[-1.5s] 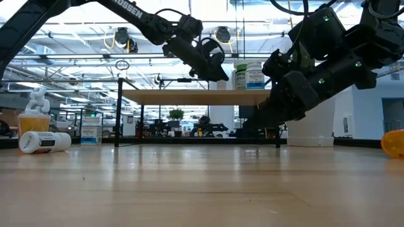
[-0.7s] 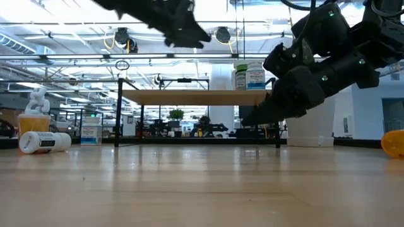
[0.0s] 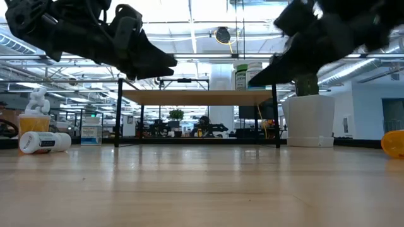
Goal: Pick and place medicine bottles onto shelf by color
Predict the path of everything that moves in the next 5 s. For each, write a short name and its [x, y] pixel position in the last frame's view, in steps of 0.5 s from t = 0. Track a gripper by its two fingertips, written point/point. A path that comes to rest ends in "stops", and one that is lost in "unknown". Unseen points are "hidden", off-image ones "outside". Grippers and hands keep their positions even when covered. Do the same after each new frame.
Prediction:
orange pill bottle with white cap: [400, 144] [400, 144] [400, 144] [395, 144] [386, 143] [390, 143] [395, 143] [395, 143] [394, 143] [392, 143] [387, 142]
robot's left gripper: [175, 72]/[178, 63] [175, 69]/[178, 57] [172, 71]/[172, 59] [172, 66]/[171, 52] [173, 64]/[171, 52] [173, 64]/[173, 54] [173, 68]/[174, 58] [172, 72]/[172, 62] stops
robot's right gripper: [256, 74]/[249, 81] [347, 57]/[361, 72] outside outside outside [346, 64]/[333, 75] [358, 103]/[334, 101] [362, 108]/[331, 105] [389, 124]/[350, 124] [391, 140]/[358, 138] [390, 143]/[365, 143]

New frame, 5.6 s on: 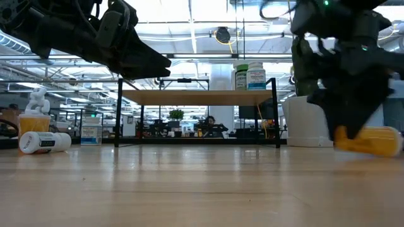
orange pill bottle with white cap: [368, 141] [288, 99] [246, 83] [229, 84] [236, 129] [247, 146] [246, 147] [239, 147] [231, 146] [233, 149] [238, 153]
robot's left gripper: [171, 73]/[171, 64] [171, 66]/[169, 59] [212, 57]/[208, 77] [227, 72]/[215, 100] [228, 53]/[229, 71] [213, 89]/[219, 94] [198, 71]/[205, 66] [171, 73]/[178, 68] stops
robot's right gripper: [346, 135]/[333, 138] [252, 64]/[252, 83] [228, 68]/[233, 87] [219, 72]/[223, 92] [219, 65]/[221, 85] [267, 97]/[262, 112] [265, 89]/[244, 111] [268, 145]/[249, 157] [273, 169]/[254, 161] [280, 138]/[229, 129] [247, 147]/[225, 137]

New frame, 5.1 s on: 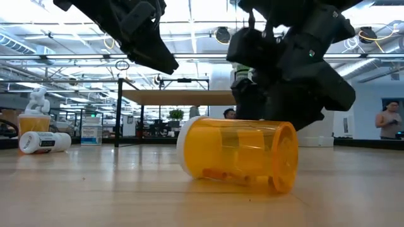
orange pill bottle with white cap: [239, 153] [239, 153] [239, 153] [239, 153] [240, 153] [244, 150] [247, 144] [258, 142] [274, 142] [290, 141] [277, 120]
robot's left gripper: [174, 73]/[179, 68] [176, 75]/[182, 72] [157, 99]/[161, 97] [136, 114]/[134, 110] [134, 110]/[128, 105] [137, 99]/[128, 92] [146, 61]/[130, 50] [165, 34]/[155, 21] [169, 45]/[163, 37] [168, 56]/[164, 48] [166, 62]/[161, 55]
robot's right gripper: [251, 151]/[231, 141] [249, 95]/[247, 97] [252, 73]/[259, 99] [234, 63]/[255, 106] [237, 154]/[264, 174] [238, 163]/[253, 161] [213, 96]/[227, 93] [239, 65]/[249, 65] [254, 71]/[259, 77] [289, 124]/[297, 128] [300, 144]/[307, 146]

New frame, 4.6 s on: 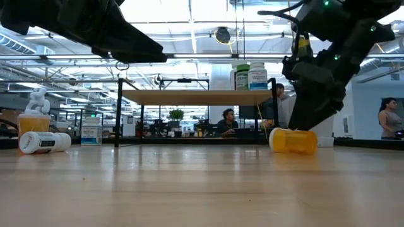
orange pill bottle with white cap: [293, 141] [273, 114] [253, 88] [234, 64] [220, 52] [206, 40] [202, 38] [202, 52] [205, 71] [215, 49] [224, 66]
robot's left gripper: [168, 58]/[163, 50] [166, 63]/[161, 55] [164, 66]/[158, 60] [181, 33]/[176, 18] [184, 26]/[176, 14] [203, 31]/[200, 18] [209, 25]/[208, 14] [209, 31]/[209, 19] [211, 62]/[214, 56] [220, 44]/[224, 40] [227, 63]/[233, 60]
robot's right gripper: [290, 127]/[299, 131] [301, 147]/[307, 148] [254, 111]/[259, 118] [225, 69]/[227, 79] [203, 52]/[205, 64] [201, 47]/[202, 60] [201, 48]/[203, 61] [201, 53]/[204, 66] [217, 112]/[228, 112] [225, 128]/[238, 127] [226, 131]/[239, 131]

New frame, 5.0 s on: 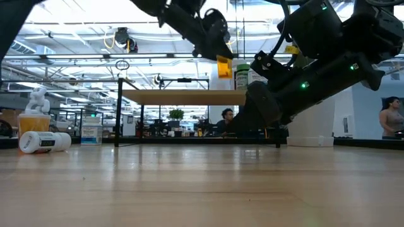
orange pill bottle with white cap: [224, 66] [224, 72] [224, 77] [224, 83] stops
robot's left gripper: [227, 63]/[233, 60] [222, 79]/[229, 77] [224, 80]/[231, 77] [219, 70]/[228, 64] [201, 20]/[204, 10] [179, 29]/[168, 14] [166, 44]/[146, 23] [177, 58]/[157, 40] [173, 68]/[153, 51] [175, 68]/[157, 52] [175, 69]/[159, 55]
robot's right gripper: [226, 131]/[239, 131] [226, 132]/[239, 133] [226, 133]/[238, 134] [226, 131]/[238, 132] [228, 8]/[229, 29] outside outside/[403, 26] outside outside outside outside

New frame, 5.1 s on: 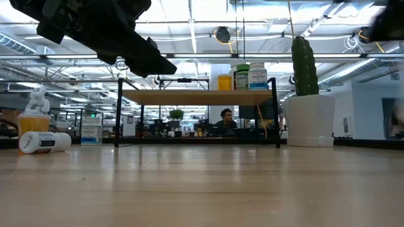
white melatonin bottle with blue label: hidden [272, 44] [223, 72] [193, 66] [188, 61] [191, 49] [192, 44] [193, 40] [192, 39] [197, 41] [214, 46]
robot's left gripper: [175, 70]/[159, 56] [181, 79]/[170, 70] [193, 59]/[182, 49] [199, 78]/[194, 70] [197, 78]/[195, 73] [201, 65]/[199, 58] [205, 54]/[202, 45] [205, 55]/[203, 47] [205, 58]/[204, 50] [204, 65]/[203, 55] [198, 87]/[199, 78]
robot's right gripper: outside [278, 22]/[274, 37] [230, 54]/[226, 63] [200, 47]/[199, 57] [179, 25]/[181, 42] outside/[215, 0] outside/[214, 12] [198, 6]/[200, 26] [192, 26]/[195, 37] [188, 21]/[190, 29] [209, 31]/[213, 35]

